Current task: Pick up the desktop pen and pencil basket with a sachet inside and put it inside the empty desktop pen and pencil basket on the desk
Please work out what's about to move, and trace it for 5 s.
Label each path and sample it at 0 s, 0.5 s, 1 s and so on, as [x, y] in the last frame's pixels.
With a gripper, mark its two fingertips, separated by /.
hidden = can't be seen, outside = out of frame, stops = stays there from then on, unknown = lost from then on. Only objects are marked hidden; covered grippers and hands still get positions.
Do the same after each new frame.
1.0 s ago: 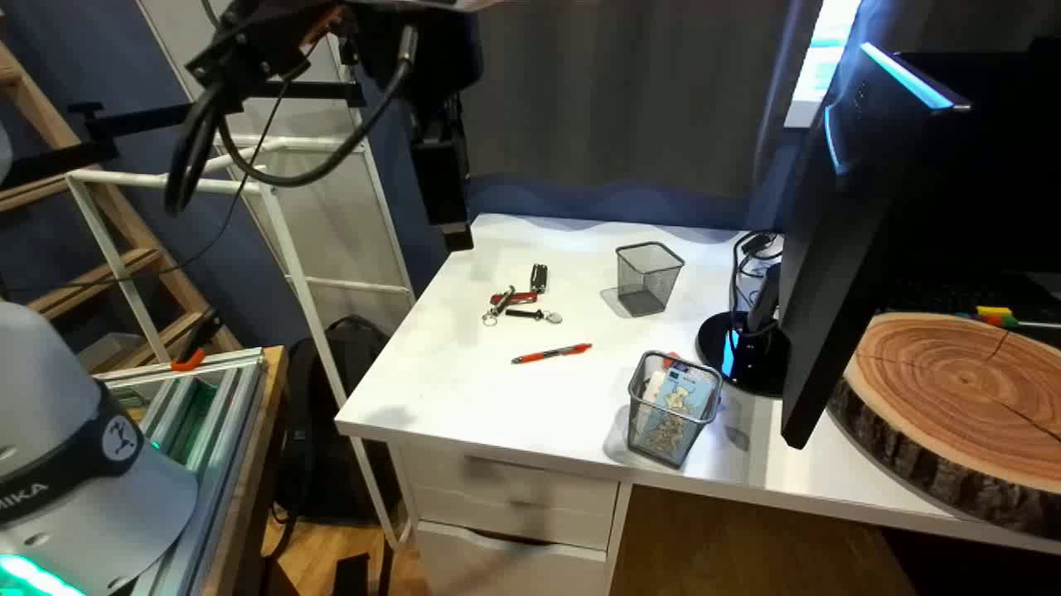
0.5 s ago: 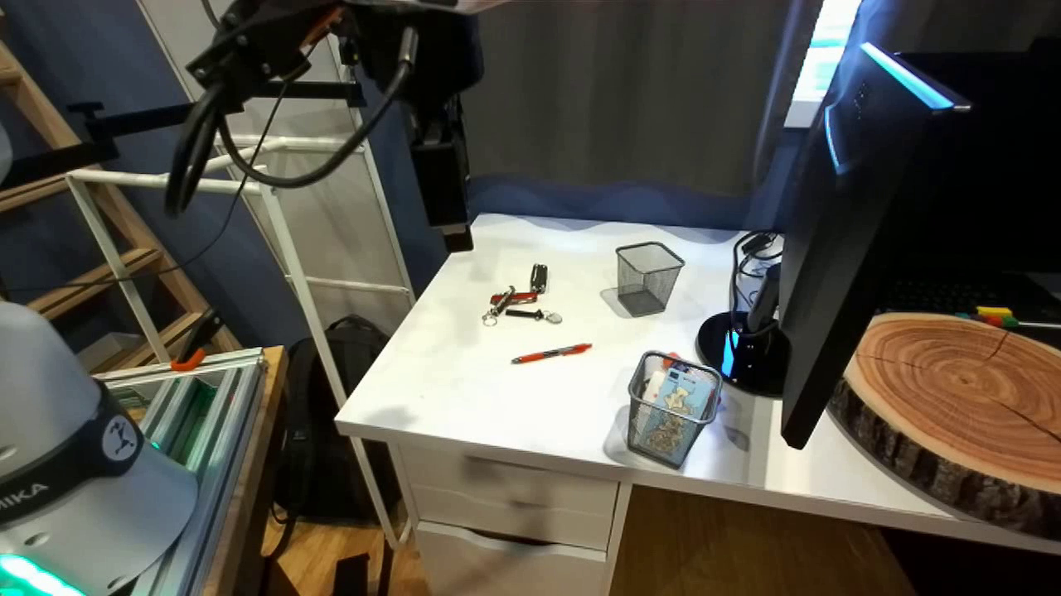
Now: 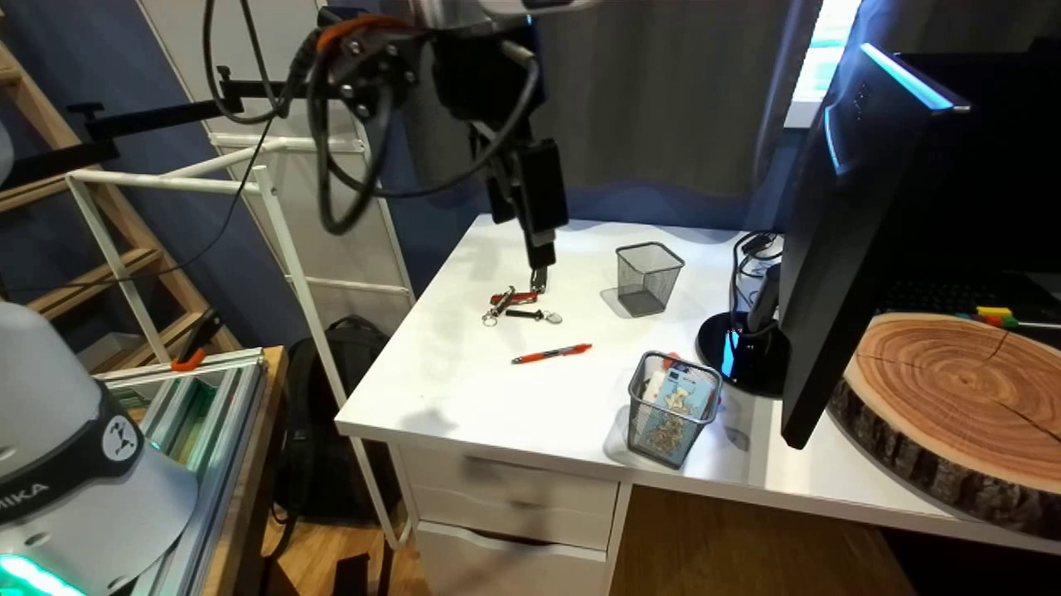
mesh pen basket with blue sachet: [671, 409] [671, 409] [671, 409] [671, 409] [671, 409] [671, 408] [661, 401] [658, 281] [658, 246] [658, 216] [657, 228]
gripper: [543, 265]/[509, 223] [663, 328]/[591, 302] [666, 339]/[592, 315] [687, 373]/[614, 360] [682, 386]/[625, 373] [661, 382]/[640, 377] [642, 361]/[637, 359] [637, 253]/[633, 253] [630, 209]/[626, 210] [626, 183]/[623, 185] [628, 204]/[625, 206]

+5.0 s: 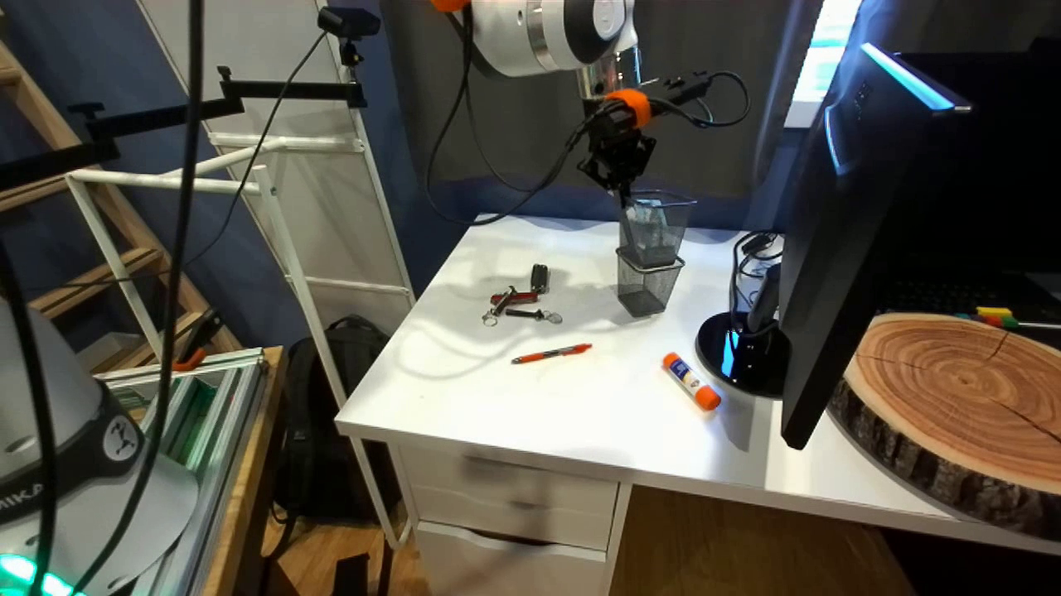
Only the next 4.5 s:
mesh pen basket with blue sachet: [657, 228] [664, 217] [670, 220] [665, 220] [659, 212] [656, 204] [662, 217] [663, 235] [657, 250] [650, 266]
gripper: [628, 204]/[625, 206] [638, 195]/[635, 197] [644, 199]/[641, 201] [638, 198]/[635, 200] [637, 196]/[633, 197] [630, 179]/[627, 181] [640, 193]/[636, 194] [637, 209]/[634, 211] [624, 205]/[622, 207] [631, 209]/[621, 214]

